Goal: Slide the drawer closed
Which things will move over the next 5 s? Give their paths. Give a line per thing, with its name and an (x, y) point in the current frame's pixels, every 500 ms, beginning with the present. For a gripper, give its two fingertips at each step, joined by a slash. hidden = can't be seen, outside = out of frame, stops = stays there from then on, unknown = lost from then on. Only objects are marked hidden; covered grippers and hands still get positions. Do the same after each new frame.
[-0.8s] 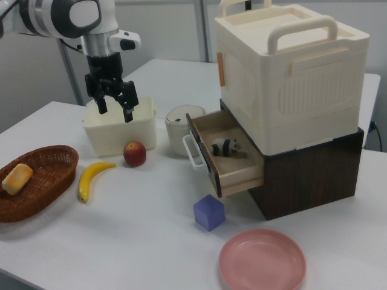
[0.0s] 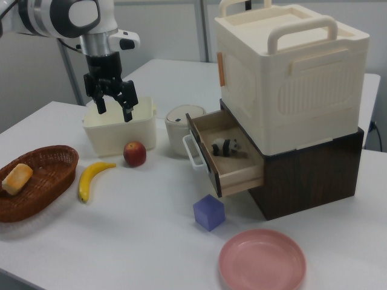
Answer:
wooden drawer with white handle: (226, 152) (226, 152) (226, 152) (226, 152) (226, 152) (226, 152) (230, 151) (237, 149) (243, 148) (252, 145) (261, 143)
gripper: (129, 121)/(105, 114) (114, 128)/(109, 127) (129, 131)/(129, 131) (160, 149)/(160, 149) (174, 151)/(174, 151) (178, 152)/(178, 152) (182, 152)/(182, 152) (187, 152)/(187, 152) (202, 153)/(202, 153) (215, 151)/(215, 151) (223, 152)/(223, 152)

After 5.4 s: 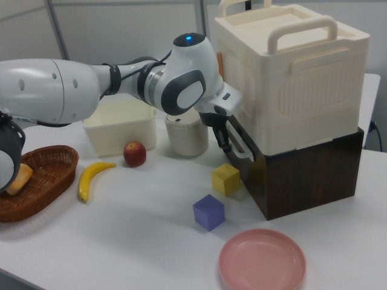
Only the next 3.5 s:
gripper: (229, 151)/(229, 151) (219, 148)/(219, 148) (175, 135)/(175, 134) (136, 111)/(134, 110) (136, 105)/(111, 105) (138, 109)/(111, 108) (134, 116)/(107, 114) (133, 117)/(105, 115)

